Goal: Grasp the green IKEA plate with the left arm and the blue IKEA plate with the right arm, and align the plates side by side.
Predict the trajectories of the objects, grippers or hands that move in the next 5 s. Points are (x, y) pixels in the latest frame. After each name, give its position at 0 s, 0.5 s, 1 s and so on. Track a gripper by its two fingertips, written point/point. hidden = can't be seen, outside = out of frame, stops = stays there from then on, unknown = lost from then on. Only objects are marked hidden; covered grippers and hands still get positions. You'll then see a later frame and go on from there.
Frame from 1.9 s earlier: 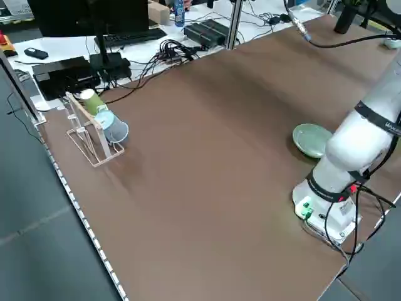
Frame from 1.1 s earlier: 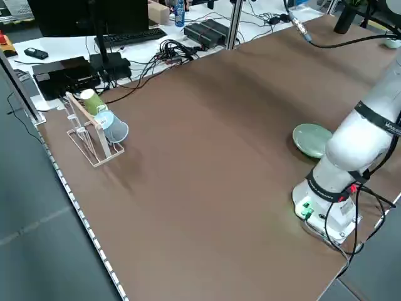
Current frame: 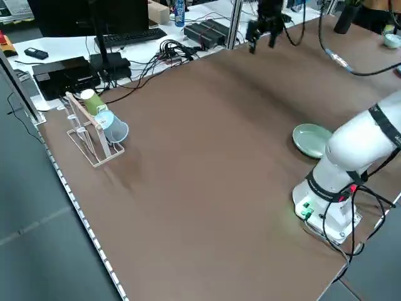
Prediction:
green plate: (313, 140) (313, 140) (313, 140) (313, 140) (313, 140) (313, 140) (314, 140) (315, 138) (317, 135) (317, 131) (314, 126)
robot's left gripper: (271, 47)/(254, 52) (289, 73)/(275, 77) (303, 98)/(290, 101) (315, 120)/(302, 123) (324, 129)/(312, 133) (326, 132)/(314, 136) (325, 133)/(313, 137) (321, 128)/(309, 133) (319, 124)/(307, 130) (314, 120)/(303, 126) (310, 115)/(299, 121)
robot's right gripper: outside (388, 12)/(381, 8) outside/(397, 25) outside outside outside (399, 70)/(398, 61) (393, 69)/(393, 60) (387, 68)/(388, 58) (379, 67)/(380, 57) (368, 66)/(370, 56)

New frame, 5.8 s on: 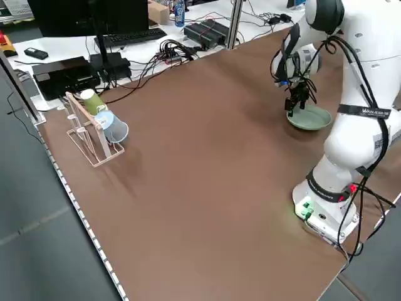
green plate: (310, 117) (304, 112) (299, 107) (295, 103) (293, 98) (294, 95) (295, 92) (295, 89) (293, 88) (291, 88) (289, 87)
blue plate: hidden hidden hidden hidden hidden (340, 65) (337, 65) (334, 65) (331, 65) (329, 65) (324, 65)
robot's left gripper: (301, 108)/(291, 115) (297, 105)/(287, 112) (292, 98)/(281, 105) (289, 92)/(279, 100) (290, 90)/(279, 97) (293, 87)/(282, 94) (295, 83)/(284, 90) (295, 78)/(284, 85) (289, 76)/(279, 84) (286, 73)/(277, 81) (285, 71)/(276, 79)
robot's right gripper: (357, 66)/(359, 55) (349, 65)/(351, 54) (342, 66)/(344, 55) (339, 65)/(341, 54) (334, 64)/(337, 53) (331, 65)/(333, 54) (325, 65)/(328, 54) (320, 64)/(323, 52) (319, 65)/(322, 54) (316, 65)/(319, 53) (311, 66)/(314, 54)

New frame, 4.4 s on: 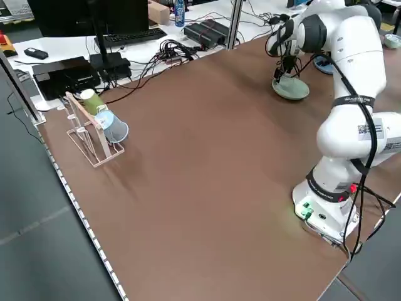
green plate: (291, 88) (290, 87) (288, 86) (287, 85) (285, 84) (283, 83) (282, 82) (281, 82) stops
blue plate: (330, 65) (325, 65) (321, 66) (319, 66) (316, 66) (314, 66) (312, 66) (311, 66) (310, 66) (308, 66) (306, 66)
robot's left gripper: (287, 74)/(278, 81) (285, 71)/(276, 79) (285, 72)/(276, 80) (282, 70)/(272, 78) (281, 69)/(272, 77) (279, 68)/(270, 75) (279, 67)/(270, 75) (279, 67)/(270, 75) (279, 67)/(270, 75) (280, 66)/(271, 74) (283, 66)/(273, 75)
robot's right gripper: (316, 65)/(319, 53) (312, 65)/(315, 53) (308, 66)/(311, 54) (305, 66)/(307, 54) (302, 66)/(305, 54) (299, 64)/(302, 52) (298, 64)/(301, 52) (296, 64)/(299, 53) (295, 66)/(297, 55) stops

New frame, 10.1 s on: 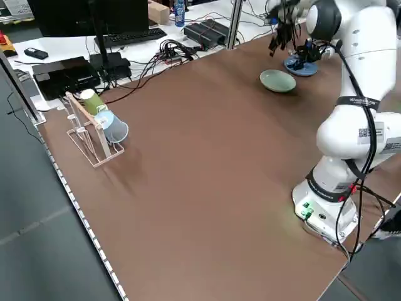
blue plate: (301, 66) (299, 66) (297, 66) (295, 66) stops
robot's left gripper: (282, 50)/(272, 56) (272, 18)/(261, 24) (263, 10)/(251, 16) (255, 3)/(242, 8) (251, 2)/(234, 6) (248, 8)/(228, 12) (248, 9)/(228, 13) (247, 4)/(227, 8) (247, 4)/(227, 8) (246, 6)/(227, 11) (244, 7)/(225, 12)
robot's right gripper: (287, 67)/(289, 55) (286, 71)/(288, 58) (286, 71)/(288, 58) (285, 71)/(288, 58) (285, 73)/(288, 60) (285, 65)/(285, 55) (290, 33)/(288, 27) (295, 36)/(291, 31) (298, 26)/(298, 25) (321, 10)/(324, 10) outside

